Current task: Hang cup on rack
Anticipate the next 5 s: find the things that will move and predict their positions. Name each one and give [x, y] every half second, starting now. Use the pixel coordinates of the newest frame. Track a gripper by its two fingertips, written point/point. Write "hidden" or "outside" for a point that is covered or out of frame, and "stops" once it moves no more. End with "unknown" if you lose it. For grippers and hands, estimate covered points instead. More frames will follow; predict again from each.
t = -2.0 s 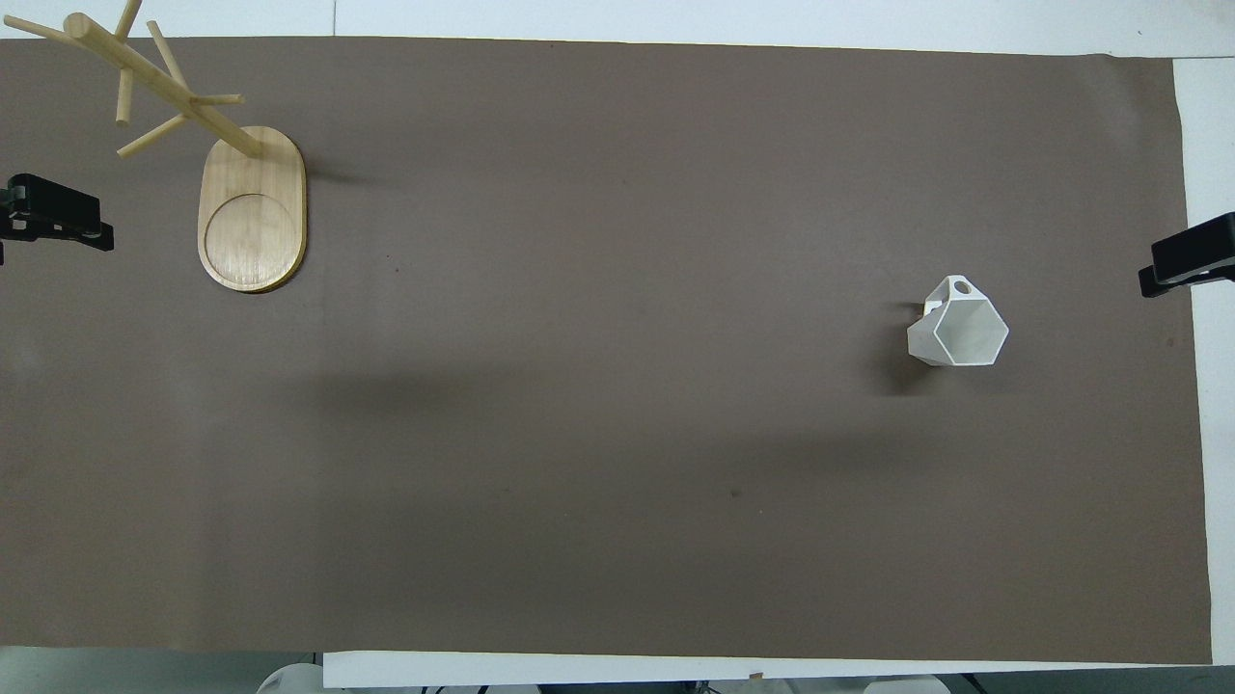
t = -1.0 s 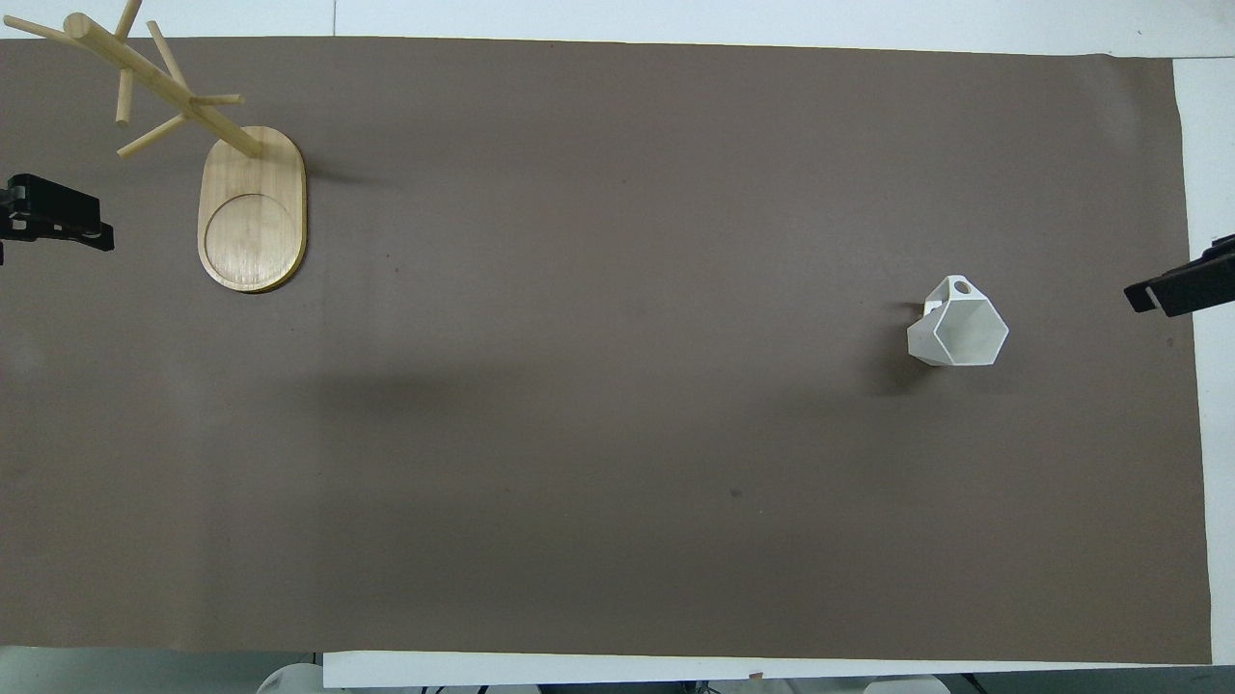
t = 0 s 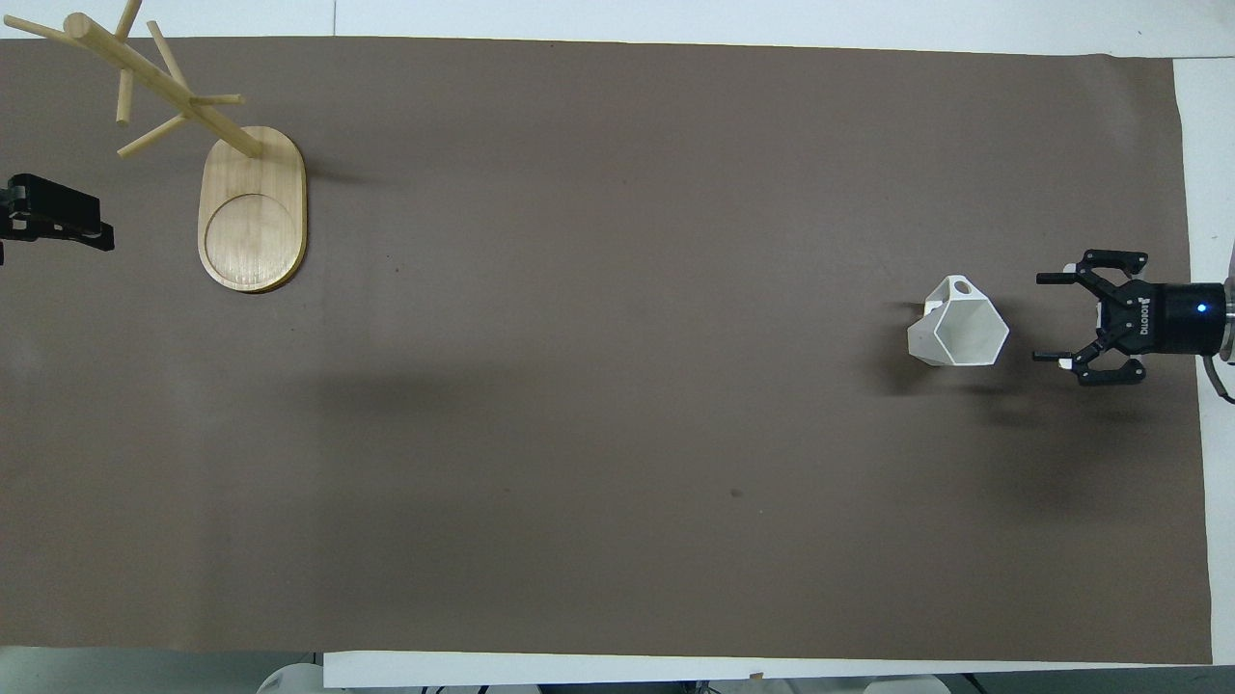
white hexagonal cup: [957, 324] [957, 324] [957, 324] [957, 324] [956, 324] [952, 326] [910, 300] [751, 240] [600, 226] [559, 238] [555, 239]
robot's left gripper: [98, 238]/outside [98, 238]/outside [98, 238]/outside [98, 238]/outside [110, 239]/[7, 252] [104, 245]/outside [100, 239]/outside [215, 236]/[112, 253] [439, 193]/[348, 240] [525, 191]/[442, 228] [534, 222]/[458, 240]
robot's right gripper: [1034, 280]/[1030, 352] [999, 300]/[994, 370] [980, 300]/[975, 368] [962, 299]/[959, 367] [945, 300]/[943, 368] [929, 307]/[928, 375] [890, 296]/[889, 351] [723, 207]/[714, 265] [573, 220]/[552, 278] [554, 224]/[531, 284] [553, 224]/[529, 283]

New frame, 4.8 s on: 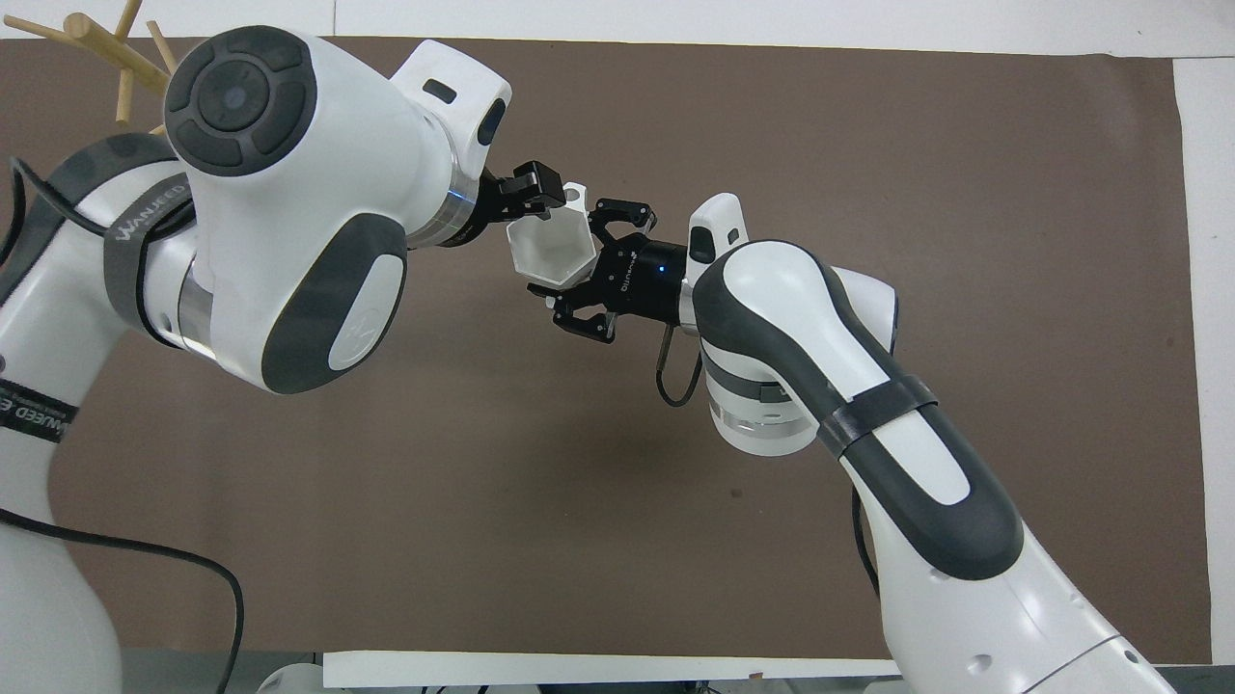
white hexagonal cup: [554, 239] [554, 240] [547, 244] [531, 231] [492, 206] [355, 158] [310, 158] [272, 155] [260, 139] [249, 129] [242, 132]
robot's left gripper: [536, 208]/[453, 233] [527, 237]/[471, 248] [508, 252]/[503, 253] [506, 252]/[502, 253] [462, 222]/[458, 224] [302, 189]/[299, 191] [263, 192]/[261, 195] [237, 185]/[235, 187] [230, 160]/[228, 163] [213, 163]/[212, 166] [221, 147]/[186, 186]
robot's right gripper: [553, 224]/[530, 284] [553, 223]/[529, 282] [546, 228]/[522, 287] [549, 225]/[523, 289] [631, 205]/[599, 281] [841, 188]/[829, 269] [1044, 207]/[1039, 291] [1182, 213]/[1138, 293] outside/[1216, 324] outside/[1175, 347] outside/[1187, 336]

